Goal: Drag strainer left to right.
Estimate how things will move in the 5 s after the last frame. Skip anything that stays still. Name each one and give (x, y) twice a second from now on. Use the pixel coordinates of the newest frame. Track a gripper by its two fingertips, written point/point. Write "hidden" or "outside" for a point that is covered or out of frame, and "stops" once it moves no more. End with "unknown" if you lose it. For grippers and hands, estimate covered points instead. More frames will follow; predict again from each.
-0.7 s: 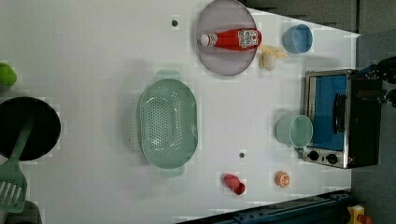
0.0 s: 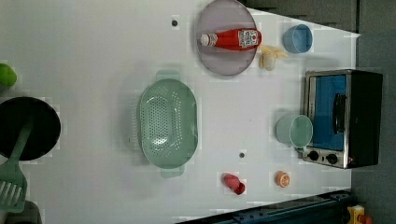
green oval strainer: (166, 123) (166, 123) (166, 123) (166, 123) (168, 125) (175, 123) (186, 119) (210, 118) (232, 118) (245, 117) (262, 117)
black robot gripper: outside (212, 131)/(234, 161) (197, 122)/(214, 153) (170, 107)/(178, 139) (170, 113)/(176, 142) (180, 110)/(184, 138) (194, 103)/(196, 131) (218, 104)/(218, 131) (239, 104)/(240, 130) (249, 103)/(252, 129) (267, 106)/(268, 130)

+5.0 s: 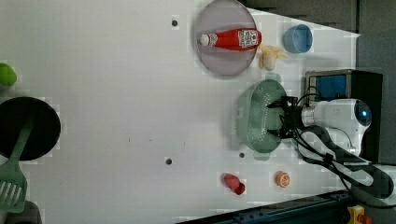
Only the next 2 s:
black robot gripper: (266, 106)/(267, 131) (273, 105)/(279, 130) (285, 103)/(296, 128) (330, 94)/(336, 120) outside

